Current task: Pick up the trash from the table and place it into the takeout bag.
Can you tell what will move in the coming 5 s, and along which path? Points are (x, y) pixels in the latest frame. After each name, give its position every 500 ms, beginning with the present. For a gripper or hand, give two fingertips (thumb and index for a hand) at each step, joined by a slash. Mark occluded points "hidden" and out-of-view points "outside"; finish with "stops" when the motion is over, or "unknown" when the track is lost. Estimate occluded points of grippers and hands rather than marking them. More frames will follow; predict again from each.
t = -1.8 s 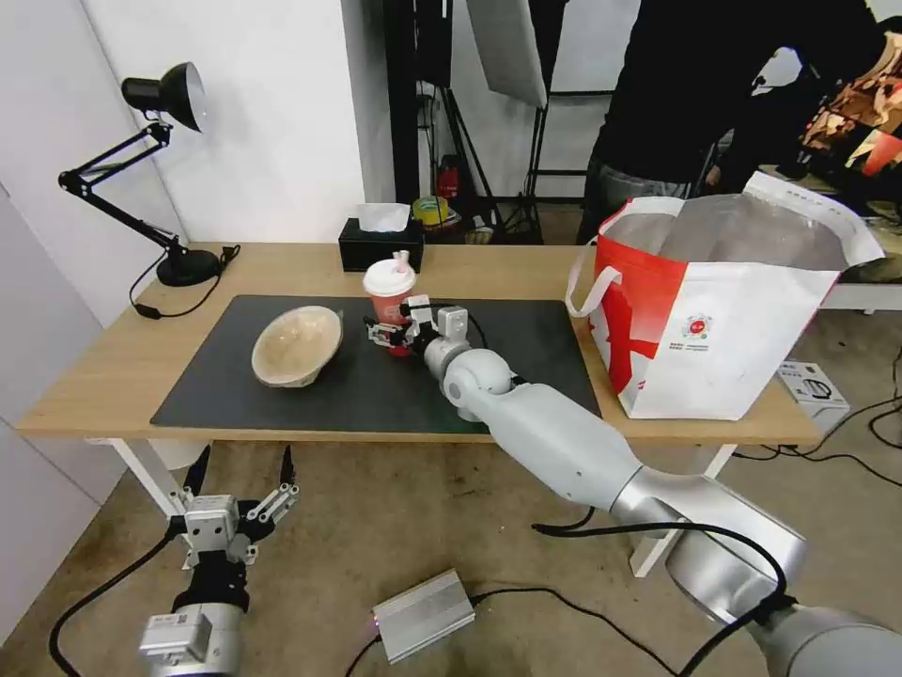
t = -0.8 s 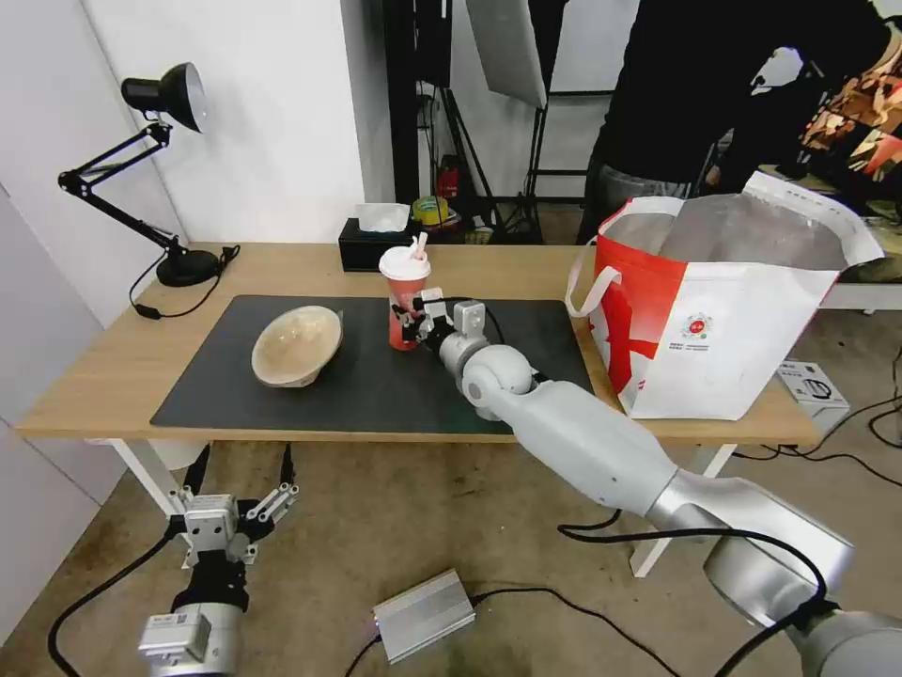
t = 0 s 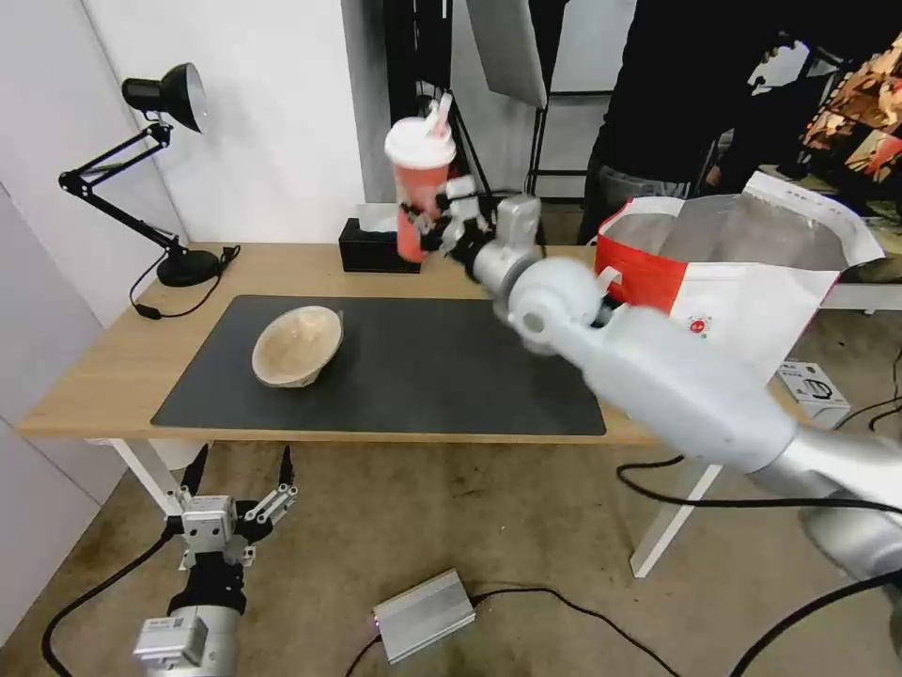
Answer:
red cup with white lid: (421, 183) (516, 85) (617, 68) (685, 100) (725, 136) (722, 174) (715, 209) (705, 233) (698, 247) hidden hidden
robot's right gripper: (405, 208)/(403, 209) (496, 116)/(494, 117) (602, 98)/(599, 100) (689, 128)/(687, 129) (711, 165)/(709, 167) (712, 200)/(710, 202) (706, 227)/(704, 229) (695, 252)/(693, 254) (701, 254)/(693, 267) (720, 226)/(693, 267) (739, 167)/(695, 221)

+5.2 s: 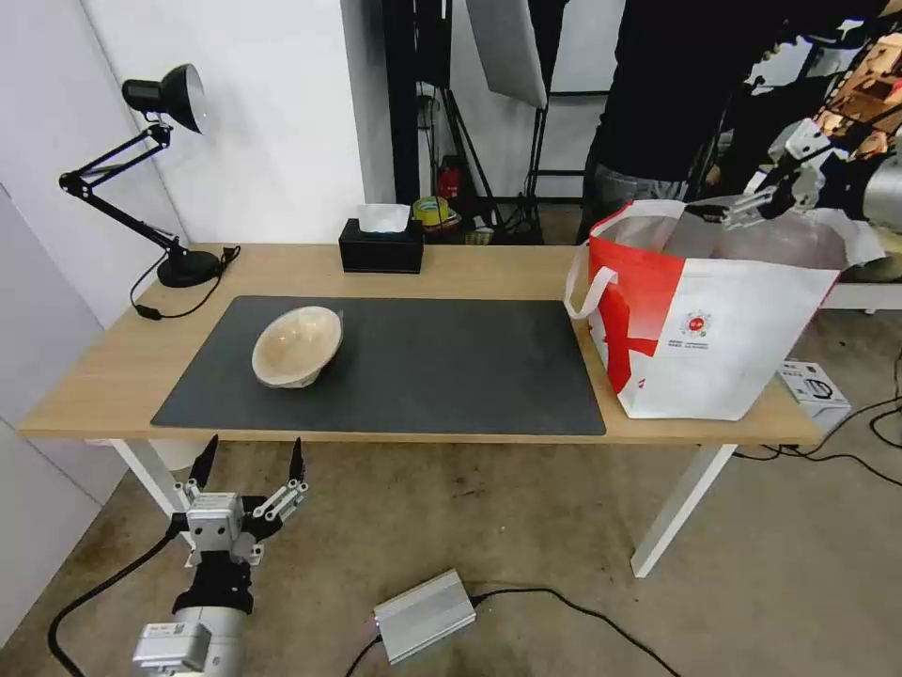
hand on the right: outside outside outside outside outside (891, 4)/(900, 11) (882, 10)/(899, 21) (878, 21)/(898, 35) (872, 37)/(892, 52) (864, 48)/(879, 59) (864, 47)/(879, 59)
robot's left gripper: (214, 442)/(300, 443) (212, 440)/(299, 441) (211, 444)/(297, 444) (211, 448)/(296, 448) (203, 453)/(289, 451) (196, 459)/(283, 455) stops
robot's right gripper: (735, 153)/(690, 209) (739, 54)/(676, 116) (771, 12)/(678, 56) (827, 46)/(724, 77) (815, 96)/(714, 121) (717, 236)/(629, 252) (697, 316)/(611, 327) (700, 345)/(617, 351) (692, 378)/(616, 385) (636, 400)/(574, 428) (637, 398)/(575, 426)

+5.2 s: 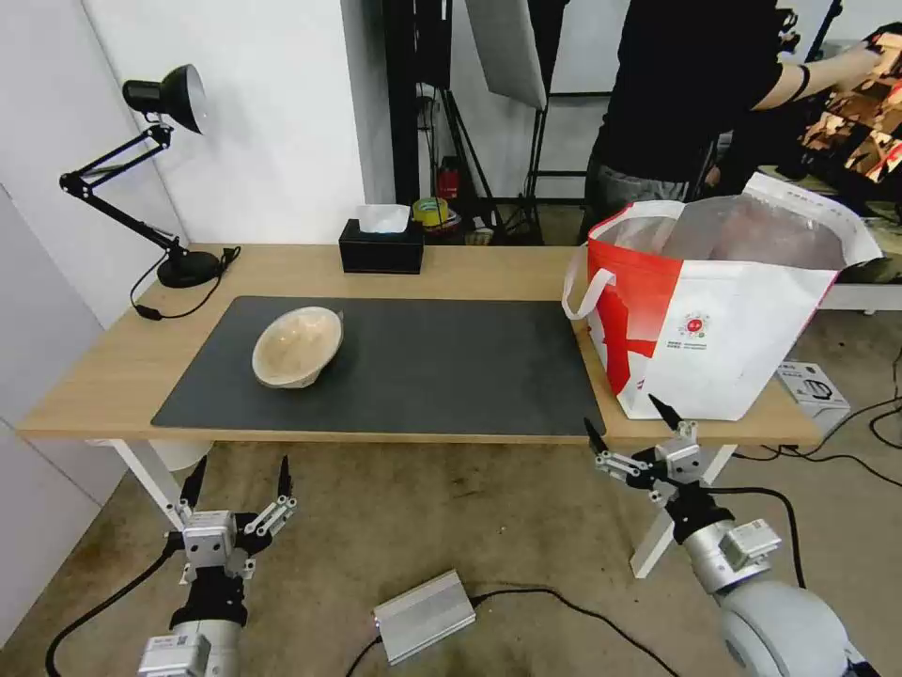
hand on the right: (865, 45)/(881, 58) (867, 45)/(881, 61) (864, 49)/(878, 65) (862, 52)/(875, 70) stops
hand on the left: outside outside outside (771, 54)/(778, 59) (771, 54)/(778, 59) (771, 54)/(778, 59) (773, 46)/(781, 51) (777, 39)/(788, 45) (785, 39)/(798, 40) (794, 41)/(808, 36) (799, 43)/(813, 37)
robot's left gripper: (202, 463)/(287, 460) (204, 463)/(288, 461) (207, 465)/(291, 463) (208, 465)/(292, 462) (208, 466)/(291, 463) (208, 465)/(291, 462) (199, 442)/(288, 442) (201, 398)/(297, 418) (218, 369)/(302, 410) (236, 349)/(308, 394) (249, 348)/(312, 394)
robot's right gripper: (653, 398)/(588, 421) (680, 409)/(610, 423) (697, 420)/(624, 427) (695, 434)/(622, 437) (687, 446)/(614, 450) (686, 453)/(613, 456) (690, 452)/(617, 454) (684, 443)/(612, 447) (675, 441)/(604, 446) stops

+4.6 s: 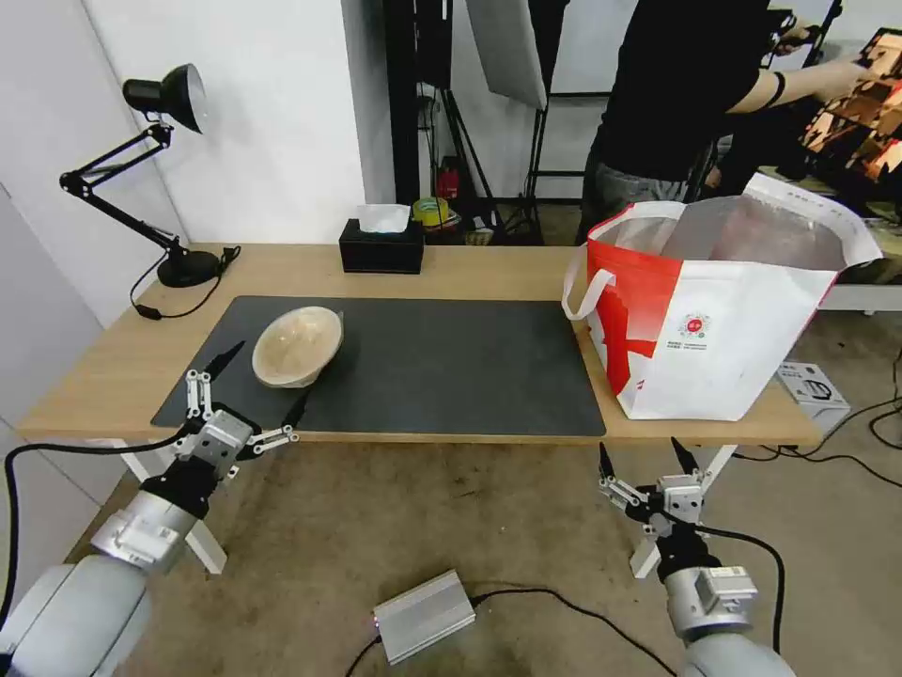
hand on the left: (796, 41)/(810, 35) (800, 43)/(814, 37) (803, 46)/(817, 39) (806, 48)/(820, 41) (811, 51)/(824, 43) (814, 52)/(826, 44) (816, 54)/(827, 45) (819, 55)/(830, 47) (822, 58)/(833, 48) stops
robot's left gripper: (239, 346)/(309, 392) (251, 348)/(313, 394) (258, 353)/(314, 398) (255, 348)/(306, 394) (250, 345)/(299, 389) (257, 341)/(303, 385) (262, 340)/(308, 384) (272, 346)/(315, 389) stops

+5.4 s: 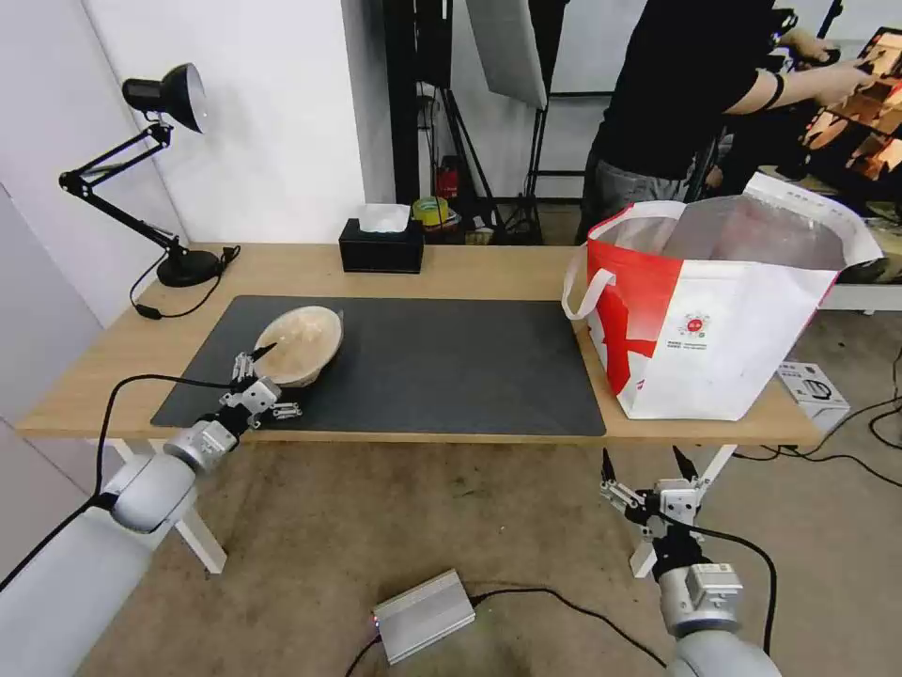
beige paper bowl: (297, 347) (291, 342) (280, 339) (279, 328) (301, 291) (341, 249) (397, 216) (457, 188) (516, 164) (578, 171) (620, 175)
hand on the left: (826, 59)/(837, 49) (827, 58)/(838, 48) (827, 57)/(839, 47) (826, 51)/(839, 42) (827, 43)/(843, 32) (831, 38)/(852, 28) (841, 35)/(866, 26) (853, 31)/(880, 22) (864, 27)/(892, 20) (869, 30)/(896, 22) (874, 32)/(899, 23)
robot's left gripper: (272, 345)/(311, 385) (286, 350)/(308, 372) (300, 356)/(301, 356) (301, 348)/(301, 348) (321, 311)/(322, 312) (352, 277)/(352, 278) (406, 254)/(406, 254) (455, 223)/(455, 224) (511, 206)/(511, 207) (576, 219)/(576, 220) (610, 223)/(610, 224)
robot's right gripper: (676, 450)/(606, 452) (675, 451)/(605, 453) (676, 452)/(605, 454) (677, 451)/(606, 453) (675, 445)/(604, 447) (671, 441)/(599, 444) (657, 443)/(586, 445) (656, 444)/(585, 445) (657, 444)/(586, 445) (672, 449)/(599, 448) (674, 452)/(601, 451)

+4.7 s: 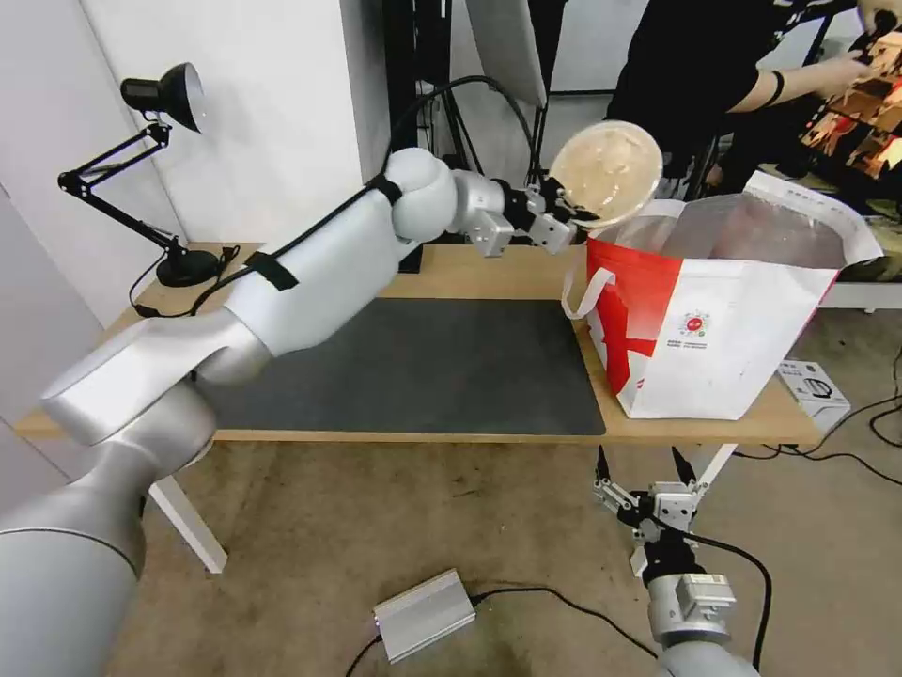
beige paper bowl: (605, 175) (630, 175) (658, 161) (682, 155) (671, 169) (657, 186) (658, 190) (668, 190) (677, 195) (675, 225) (676, 227)
robot's left gripper: (596, 219)/(596, 220) (617, 219)/(617, 220) (642, 208)/(641, 209) (664, 202)/(664, 202) (651, 217)/(651, 217) (639, 228)/(639, 229) (639, 234)/(638, 235) (653, 233)/(652, 234) (674, 221)/(665, 233) (701, 203)/(665, 248) (719, 186)/(670, 249)

